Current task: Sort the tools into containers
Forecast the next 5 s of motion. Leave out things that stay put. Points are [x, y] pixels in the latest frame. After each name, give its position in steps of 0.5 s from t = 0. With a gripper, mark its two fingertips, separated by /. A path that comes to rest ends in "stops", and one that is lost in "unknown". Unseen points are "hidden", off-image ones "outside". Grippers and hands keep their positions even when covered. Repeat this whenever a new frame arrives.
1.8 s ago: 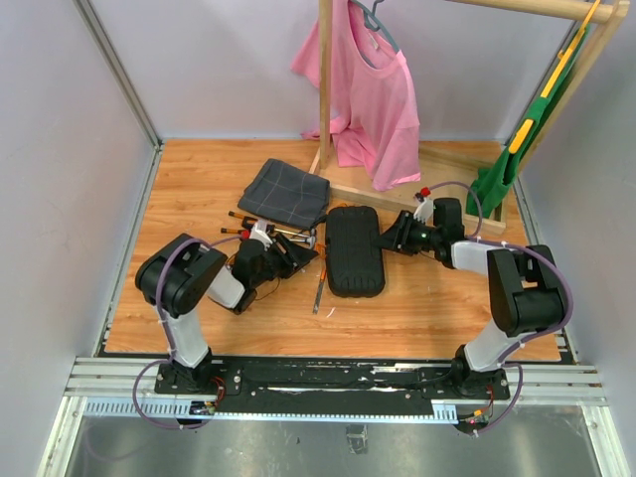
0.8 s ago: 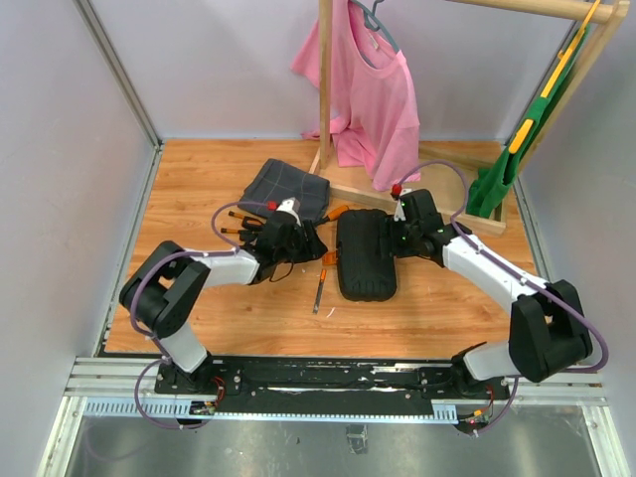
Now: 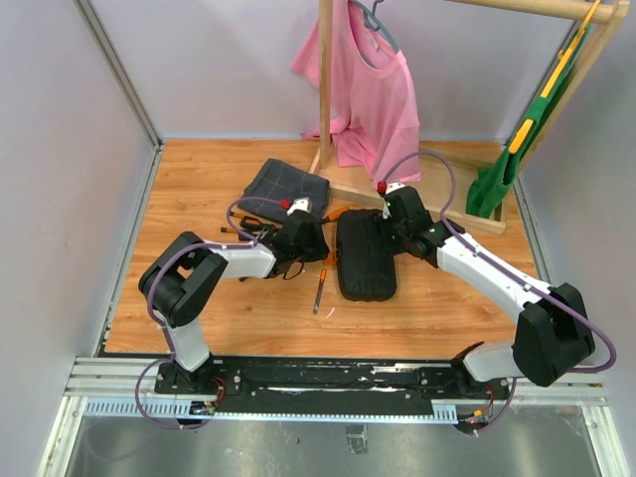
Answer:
black plastic tool case: [366, 255] [366, 255] [366, 255] [366, 255] [367, 256] [369, 256] [373, 256] [381, 255] [386, 253] [390, 255] [399, 259]
robot's left gripper: [316, 252]/[328, 250] [318, 256]/[329, 255] [321, 259]/[327, 258] [324, 260]/[327, 259] [326, 260]/[329, 259] [328, 260]/[330, 260] stops
robot's right gripper: [370, 248]/[397, 241] [371, 248]/[396, 241] [364, 251]/[393, 242] [345, 258]/[376, 244] [335, 258]/[365, 240] [339, 262]/[368, 245] [345, 259]/[375, 242] [360, 248]/[395, 233] [379, 241]/[415, 234] [420, 228]/[458, 233] [455, 242]/[493, 255]

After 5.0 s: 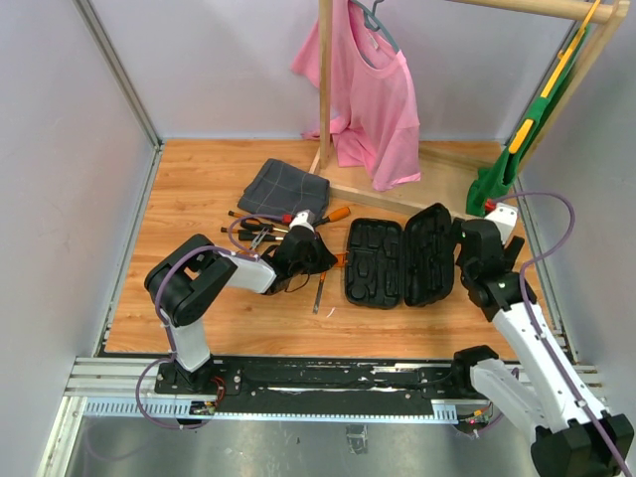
black plastic tool case: [399, 259] [403, 266] [397, 269] [387, 273] [382, 273] stops
robot's left gripper: [332, 261]/[334, 261] [331, 262]/[333, 262] [321, 269]/[323, 269] [307, 277]/[313, 276] [297, 276]/[306, 275] [278, 276]/[291, 274] [277, 279]/[294, 276] [289, 284]/[307, 281] [293, 283]/[312, 279] [300, 287]/[315, 285] [301, 288]/[311, 287]
robot's right gripper: [457, 244]/[495, 257] [442, 245]/[481, 253] [403, 260]/[433, 262] [384, 274]/[407, 272] [377, 274]/[396, 271] [373, 266]/[389, 265] [375, 261]/[399, 259] [391, 263]/[426, 264] [399, 264]/[434, 268] [401, 268]/[435, 272] [402, 271]/[436, 275]

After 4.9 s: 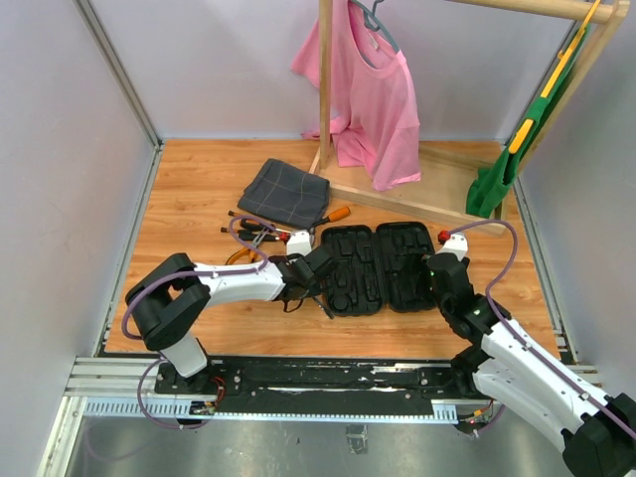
slim orange and silver utility knife: [316, 299] [306, 305] [300, 307] [310, 293] [328, 281] [352, 274] [356, 275] [357, 275] [360, 275] [354, 279] [345, 285]
robot's left gripper: [301, 289]/[312, 287] [304, 284]/[308, 284] [297, 289]/[300, 289] [304, 273]/[306, 272] [328, 253]/[331, 253] [353, 251]/[355, 250] [358, 251]/[360, 250] [357, 252]/[359, 251] [343, 249]/[355, 247] [294, 255]/[310, 252] [291, 247]/[311, 244]
robot's right gripper: [402, 271]/[436, 275] [401, 270]/[435, 275] [402, 272]/[436, 276] [379, 271]/[408, 271] [393, 270]/[424, 276] [377, 273]/[397, 275] [356, 275]/[368, 277] [350, 274]/[353, 275] [355, 276]/[356, 276] [362, 284]/[362, 284] [340, 286]/[340, 286]

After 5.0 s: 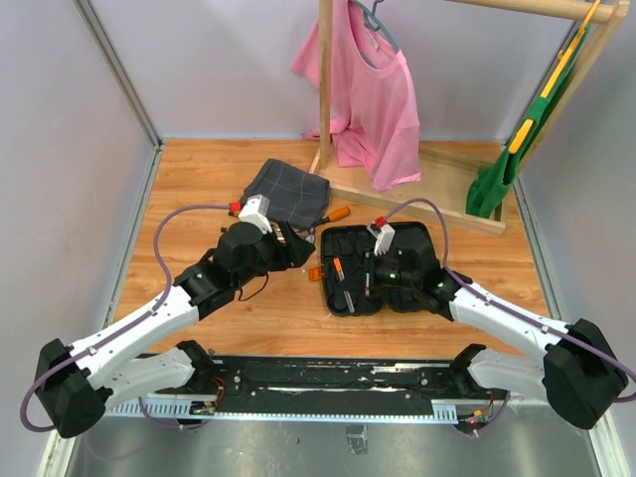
slim orange and silver utility knife: [344, 285] [333, 274] [329, 266] [331, 266] [329, 259] [327, 262] [328, 263] [329, 262] [339, 262] [366, 261] [371, 264]
robot's left gripper: [293, 248]/[313, 245] [318, 249]/[334, 252] [331, 251]/[336, 254] [333, 254]/[333, 254] [330, 245]/[330, 246] [328, 250]/[328, 250] [329, 251]/[329, 251] [329, 251]/[329, 251] [315, 249]/[331, 248] [292, 256]/[312, 253] [283, 272]/[304, 268]
robot's right gripper: [338, 285]/[339, 285] [327, 275]/[327, 275] [322, 268]/[322, 268] [323, 271]/[325, 267] [332, 273]/[345, 260] [324, 268]/[340, 256] [326, 267]/[332, 262] [325, 266]/[327, 264] [333, 264]/[335, 263] [364, 262]/[366, 262] [369, 267]/[372, 267]

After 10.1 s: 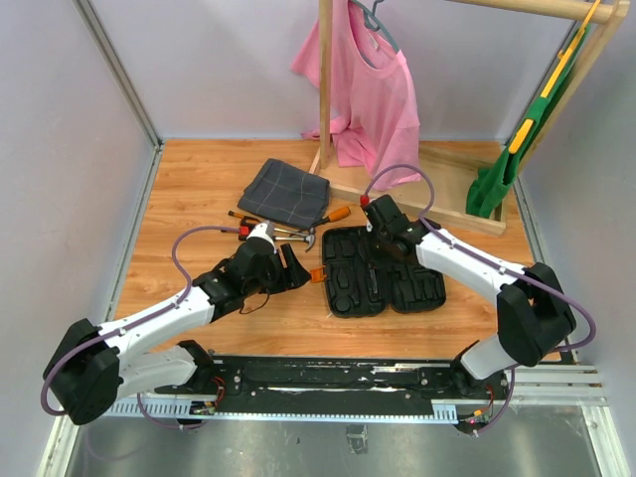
robot's left gripper: [290, 279]/[309, 274] [290, 279]/[309, 274] [290, 279]/[309, 275] [290, 279]/[309, 274] [285, 274]/[306, 270] [265, 255]/[290, 251] [239, 247]/[266, 243] [235, 247]/[262, 246] [242, 248]/[261, 248] [247, 250]/[259, 249] [252, 249]/[263, 248]
robot's right gripper: [368, 264]/[374, 263] [370, 265]/[372, 265] [370, 268]/[373, 267] [370, 268]/[371, 268] [368, 270]/[370, 270] [364, 254]/[374, 251] [375, 276]/[385, 272] [374, 279]/[385, 276] [372, 287]/[382, 283] [369, 285]/[379, 281] [374, 282]/[385, 278]

